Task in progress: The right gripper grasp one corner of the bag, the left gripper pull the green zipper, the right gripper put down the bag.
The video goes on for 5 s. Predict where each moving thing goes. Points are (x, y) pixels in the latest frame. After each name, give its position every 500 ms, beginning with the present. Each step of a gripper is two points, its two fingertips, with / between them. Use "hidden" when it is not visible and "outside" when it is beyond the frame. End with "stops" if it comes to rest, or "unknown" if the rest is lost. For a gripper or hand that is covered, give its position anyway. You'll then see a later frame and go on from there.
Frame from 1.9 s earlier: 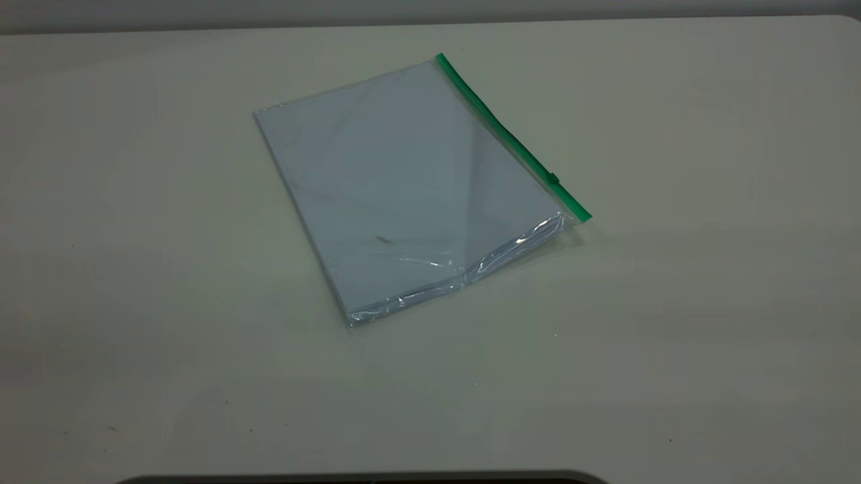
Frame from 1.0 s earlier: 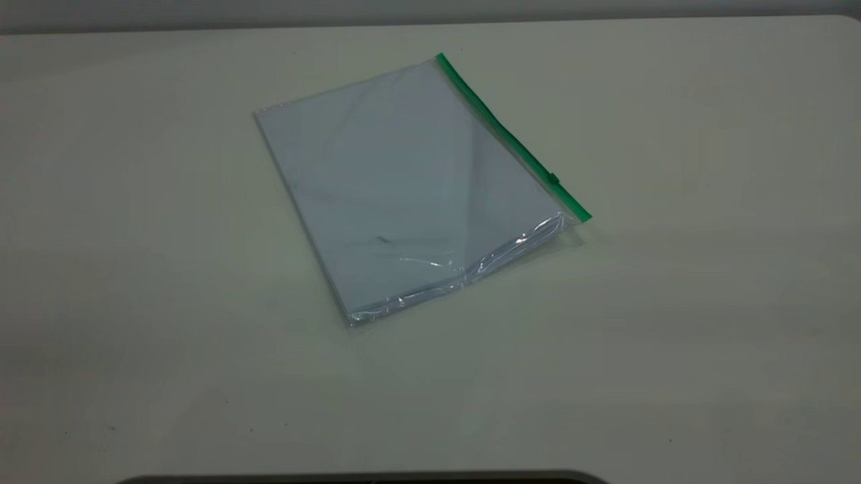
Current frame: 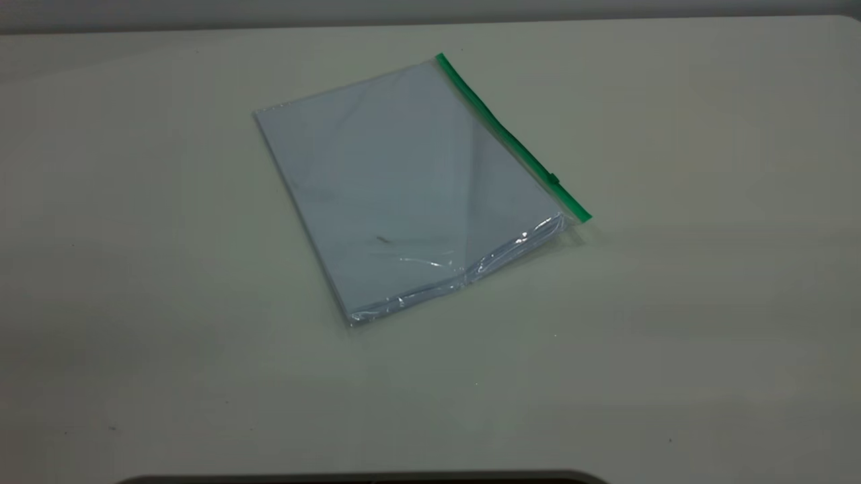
clear plastic bag with green zipper: (409, 186) (409, 186) (409, 186) (409, 186) (409, 186) (408, 185) (407, 185) (408, 186) (415, 196) (392, 221) (370, 233)
robot's right gripper: outside outside (815, 74)/(854, 83) (634, 154)/(667, 165) (578, 224)/(605, 236) (559, 214)/(584, 227) (546, 209)/(569, 223) (534, 210)/(535, 211) (609, 234)/(611, 234) (500, 142)/(501, 141) (514, 128)/(516, 127)

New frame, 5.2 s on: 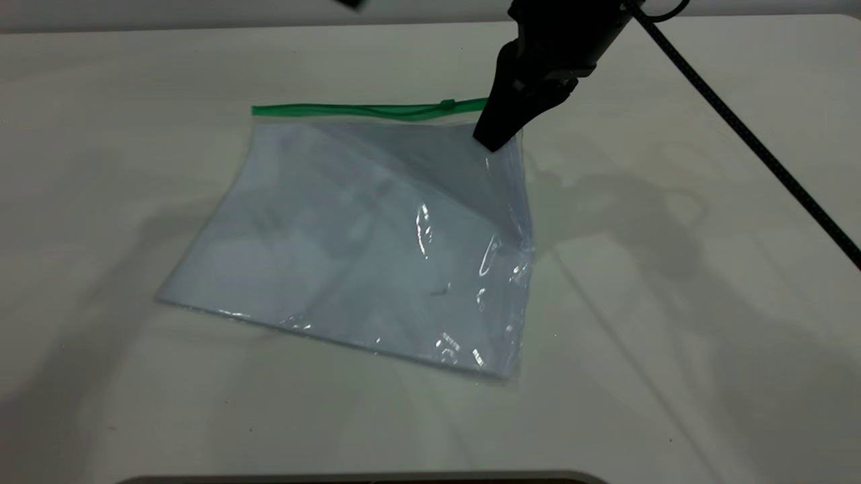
clear plastic bag with green zipper: (373, 229) (372, 234) (378, 238) (383, 241) (386, 240) (389, 236) (418, 224) (464, 204) (469, 188) (466, 178) (466, 172)
robot's left gripper: outside (451, 58)/(462, 86) (456, 74)/(468, 99) (458, 81)/(470, 103) (465, 84)/(474, 101) (469, 90)/(471, 94) (474, 82)/(476, 86) (454, 66)/(456, 69) (389, 62)/(391, 65) (317, 82)/(319, 85) (264, 97)/(266, 100)
robot's right gripper: (497, 135)/(498, 134) (494, 130)/(495, 129) (502, 134)/(503, 133) (502, 135)/(503, 134) (503, 135)/(504, 133) (505, 125)/(506, 124) (527, 103)/(528, 102) (569, 47)/(570, 46) (578, 31)/(579, 30) (584, 20)/(585, 20) (588, 17)/(589, 16)

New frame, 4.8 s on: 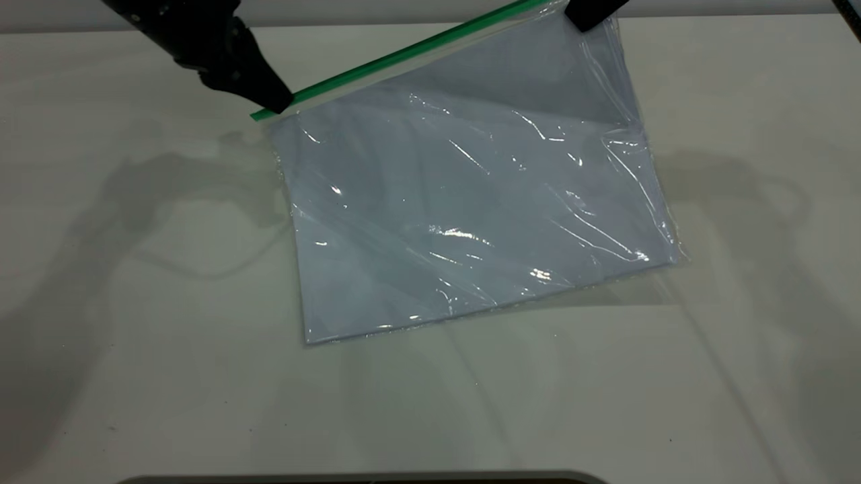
clear plastic bag with green zipper: (467, 173) (466, 171) (490, 183) (463, 205) (460, 211) stops
robot's left gripper: (280, 92)/(282, 95) (258, 96)/(261, 99) outside outside outside outside outside outside outside outside outside
robot's right gripper: (589, 17)/(590, 16) (586, 14)/(587, 14) (572, 27)/(574, 27) (558, 65)/(573, 57) outside outside outside outside outside outside outside

